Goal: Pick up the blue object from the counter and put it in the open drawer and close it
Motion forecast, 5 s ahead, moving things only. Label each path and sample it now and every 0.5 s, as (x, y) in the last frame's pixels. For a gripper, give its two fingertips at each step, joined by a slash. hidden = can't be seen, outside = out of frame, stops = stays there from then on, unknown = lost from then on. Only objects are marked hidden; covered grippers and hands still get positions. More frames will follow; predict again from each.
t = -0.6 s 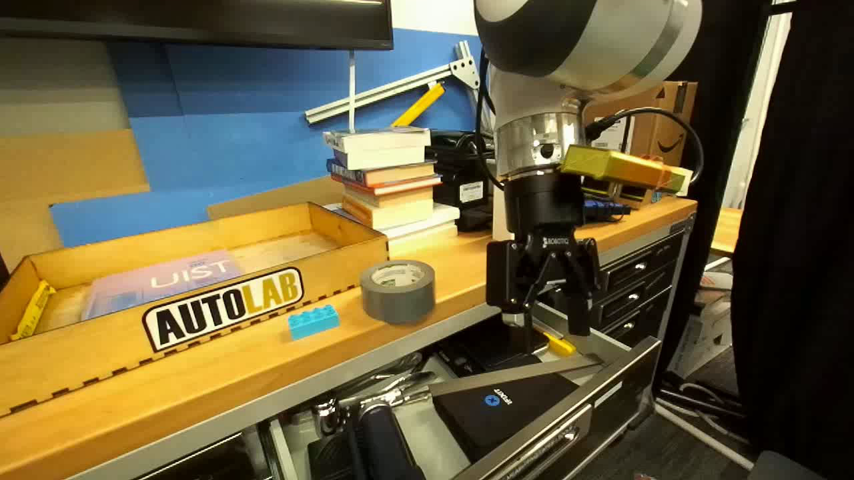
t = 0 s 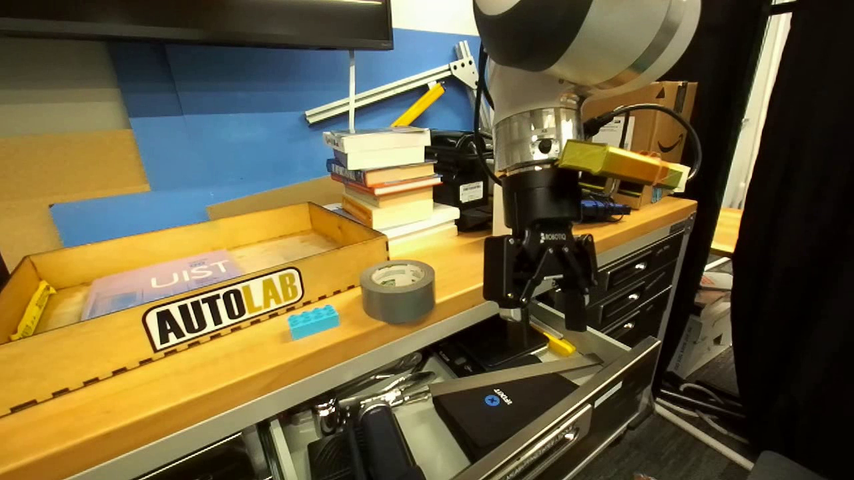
blue toy brick: (314, 321) (314, 321) (314, 321) (314, 321) (314, 321) (314, 321) (314, 321) (314, 321) (336, 340) (379, 376) (423, 402)
gripper: (576, 330)/(525, 346) (576, 330)/(525, 346) (576, 331)/(525, 348) (497, 327)/(438, 346) (381, 342)/(303, 369) (345, 324)/(272, 346) (340, 313)/(272, 326) (350, 313)/(287, 323) (335, 319)/(287, 328) (373, 366)/(319, 380) (462, 397)/(412, 402)

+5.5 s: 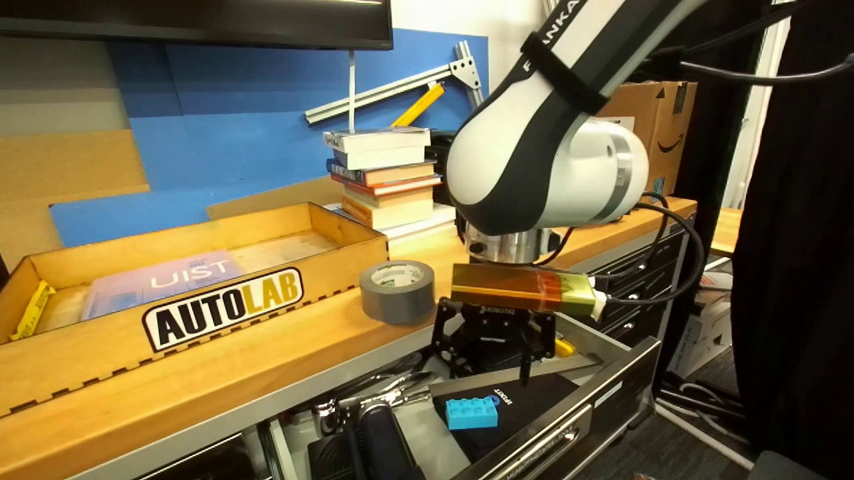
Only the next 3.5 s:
black-fronted tool drawer: (480, 409) (480, 409) (480, 409) (473, 407) (447, 399) (424, 390) (415, 385) (415, 385)
gripper: (520, 384)/(455, 378) (588, 430)/(510, 436) (580, 478)/outside outside outside (453, 470)/(391, 471) (434, 464)/(377, 449) (448, 457)/(388, 441)

